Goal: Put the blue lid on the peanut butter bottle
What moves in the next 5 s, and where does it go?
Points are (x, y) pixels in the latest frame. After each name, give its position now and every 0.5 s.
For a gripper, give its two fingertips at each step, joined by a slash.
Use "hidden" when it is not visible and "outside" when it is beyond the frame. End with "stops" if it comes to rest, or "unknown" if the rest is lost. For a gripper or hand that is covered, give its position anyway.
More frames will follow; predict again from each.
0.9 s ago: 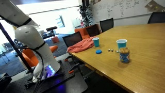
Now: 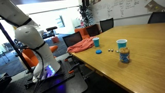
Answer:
blue lid: (99, 52) (99, 52) (99, 52) (99, 52) (99, 52) (99, 52) (99, 52) (99, 52) (99, 52) (99, 51) (102, 46)
gripper: (88, 6)/(85, 9) (90, 16)/(86, 18) (87, 33)/(83, 33) (86, 35)/(82, 35) (92, 42)/(88, 39) (94, 47)/(91, 44) (98, 50)/(94, 47) (100, 52)/(97, 49) (101, 52)/(97, 50) (100, 52)/(97, 50) (103, 47)/(100, 45)

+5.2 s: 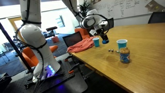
blue lid: (105, 41) (116, 36) (116, 40) (120, 42) (124, 45) (127, 47) (125, 46) (124, 47) (124, 48) stops
gripper: (107, 43)/(104, 41) (118, 37)/(115, 35) (119, 41)/(116, 38) (120, 42)/(117, 39) (128, 47)/(124, 43) (129, 48)/(125, 45) (127, 48)/(123, 45) (126, 49)/(123, 45) (126, 50)/(123, 46) (127, 50)/(124, 47) (128, 49)/(124, 45)

